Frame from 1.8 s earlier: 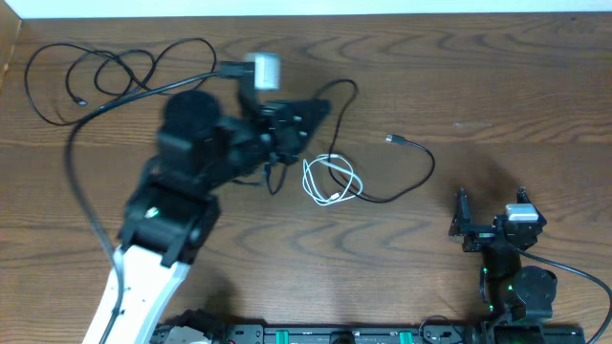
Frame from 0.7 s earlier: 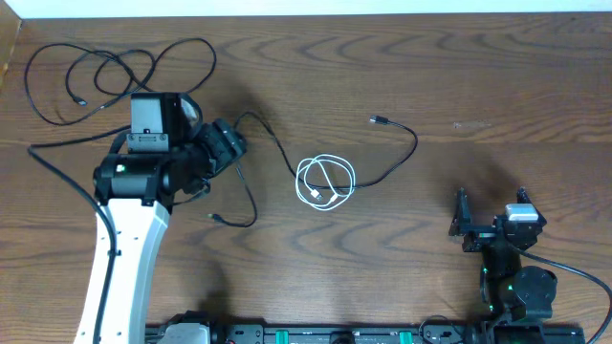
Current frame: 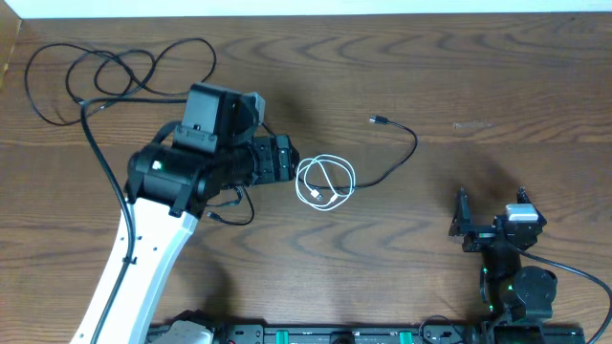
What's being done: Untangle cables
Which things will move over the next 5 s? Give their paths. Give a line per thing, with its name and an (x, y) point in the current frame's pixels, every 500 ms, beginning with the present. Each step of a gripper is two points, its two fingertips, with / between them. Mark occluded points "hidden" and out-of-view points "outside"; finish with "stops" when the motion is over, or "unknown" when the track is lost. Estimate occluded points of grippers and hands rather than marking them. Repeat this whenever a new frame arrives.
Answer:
white cable: (325, 182) (325, 182) (325, 182) (325, 182) (321, 176) (313, 142) (327, 142) (338, 142) (348, 140) (358, 138) (367, 134)
short black cable: (306, 166) (306, 166) (306, 166) (306, 166) (303, 163) (285, 147) (277, 151) (282, 153) (290, 153) (295, 153) (296, 153)
robot's left gripper: (258, 158)/(299, 156) (287, 158)/(325, 156) (307, 182)/(331, 176) (325, 190)/(334, 187) (344, 162)/(345, 162) (333, 115)/(335, 115) (346, 112)/(347, 111) (325, 123)/(327, 123) (348, 109)/(349, 108) (379, 73)/(380, 72) (392, 68)/(393, 68)

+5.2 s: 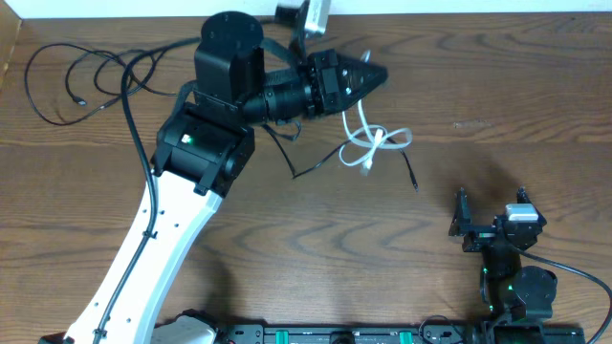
white cable: (371, 132) (367, 109) (355, 133) (348, 137) (351, 122) (354, 112) (352, 149) (375, 199) (394, 220) (402, 246) (393, 231)
short black cable: (296, 153) (295, 153) (291, 173) (290, 176) (292, 171) (295, 169) (295, 174) stops
robot's left gripper: (385, 81)/(387, 80) (409, 60)/(410, 60) (393, 81)/(394, 80) (376, 42)/(376, 42) (378, 51)/(378, 50) (364, 15)/(364, 13) (361, 113)/(363, 111) (405, 176)/(406, 175) (430, 210)/(431, 210) (397, 222)/(434, 234) (405, 220)/(408, 221)

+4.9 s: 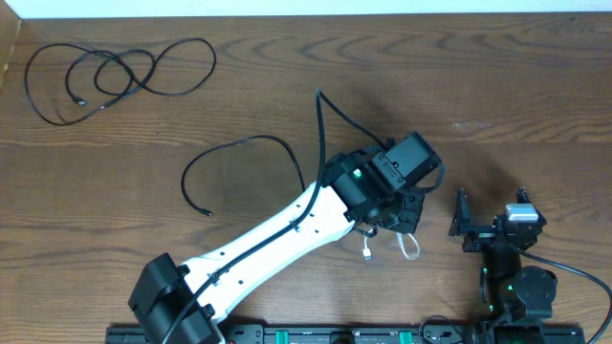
white cable: (394, 232) (387, 225) (382, 219) (382, 219) (382, 219) (395, 192) (364, 166) (277, 155) (244, 146) (261, 147) (291, 172)
robot's left gripper: (400, 218)/(414, 223) (392, 209)/(406, 214) (376, 178)/(417, 186) (383, 187)/(410, 195) (397, 189)/(400, 189) (415, 166)/(416, 166) (394, 107)/(397, 108) (199, 48)/(202, 48) (242, 58)/(244, 58) (228, 64)/(230, 63) (295, 103)/(296, 103)

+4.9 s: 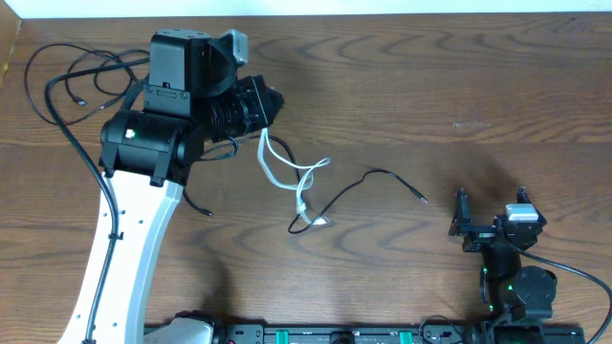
white cable: (291, 176) (293, 158) (183, 158) (74, 159) (38, 178) (8, 203) hidden (21, 173) (9, 208) hidden hidden
robot's left gripper: (285, 99)/(287, 98) (294, 96)/(296, 96) (192, 27)/(194, 26) (11, 51)/(12, 49) outside outside outside outside outside outside (13, 92)/(37, 58)

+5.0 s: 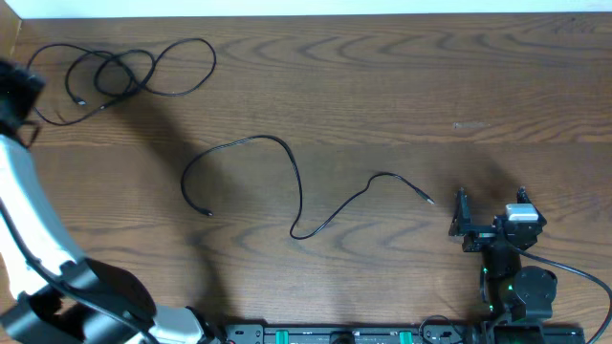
robot's left gripper: (13, 92)/(37, 58) (238, 142)/(268, 123) (265, 200)/(299, 190) (271, 221)/(301, 206) (288, 228)/(310, 216) (291, 226)/(307, 218) (294, 224)/(303, 219) (296, 223)/(301, 221) (288, 230)/(306, 222) (292, 232)/(304, 227) (297, 229)/(300, 228)

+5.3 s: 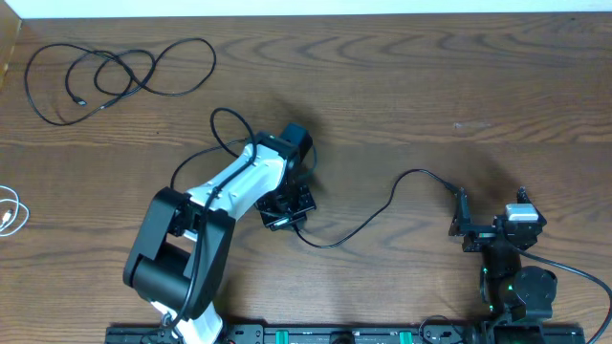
short black cable: (310, 188) (320, 161) (330, 151) (339, 141) (347, 143) (355, 161) (363, 180) (368, 191) (373, 191) (378, 174) (373, 172)
robot's left gripper: (299, 227)/(301, 227) (322, 137)/(324, 137) (290, 114)/(292, 115) (311, 107)/(313, 107) (343, 108)/(345, 107) (382, 137)/(383, 138) (378, 143)/(380, 144) (369, 165)/(371, 166) (376, 168)/(378, 168) (400, 136)/(401, 136) (385, 130)/(387, 130)
robot's right gripper: (460, 191)/(515, 190) (460, 192)/(515, 190) (460, 192)/(515, 190) (460, 191)/(515, 190) (460, 192)/(515, 190) (460, 191)/(515, 190) (460, 191)/(515, 190) (431, 202)/(471, 190) (409, 259)/(433, 209) (404, 285)/(410, 219) (412, 194)/(438, 157)

